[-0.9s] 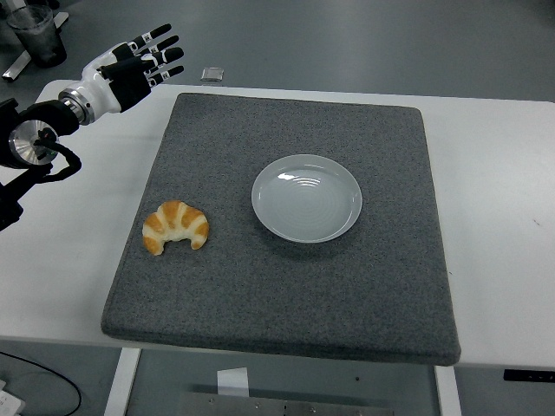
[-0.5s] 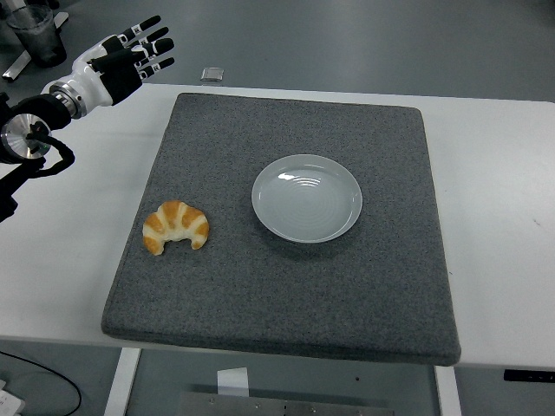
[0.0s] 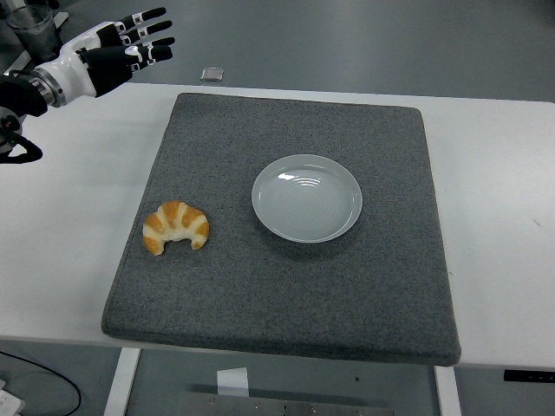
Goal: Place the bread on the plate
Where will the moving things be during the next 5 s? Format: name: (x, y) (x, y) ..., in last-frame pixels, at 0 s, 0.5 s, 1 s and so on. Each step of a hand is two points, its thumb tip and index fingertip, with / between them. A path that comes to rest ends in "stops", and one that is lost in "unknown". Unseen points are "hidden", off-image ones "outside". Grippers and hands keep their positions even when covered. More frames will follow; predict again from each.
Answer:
golden croissant: (175, 225) (175, 225) (175, 225) (175, 225) (175, 225) (175, 225) (178, 214) (200, 174) (252, 166) (287, 177) (300, 183)
black and white robot hand: (171, 53)/(165, 10) (147, 156)/(177, 93) (147, 200)/(185, 138) (163, 234)/(202, 175) (182, 246)/(219, 189) (178, 248)/(215, 200) (187, 231)/(210, 207) (207, 191)/(232, 167) (258, 183)/(284, 160) (293, 194)/(318, 172) (304, 201)/(329, 177)

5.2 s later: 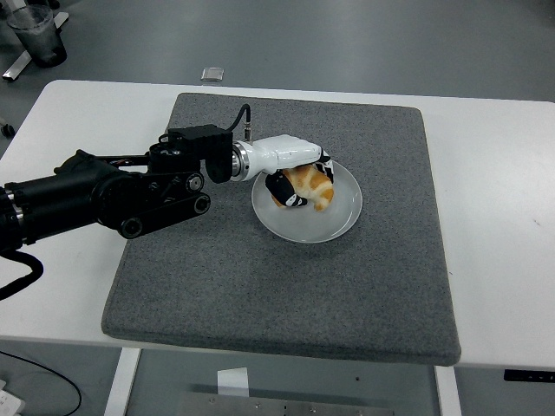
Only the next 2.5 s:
black and white robot hand: (306, 202)/(332, 178) (297, 203)/(338, 152) (259, 117)/(273, 54) (189, 60)/(184, 13) (160, 47)/(148, 19) (182, 55)/(170, 28)

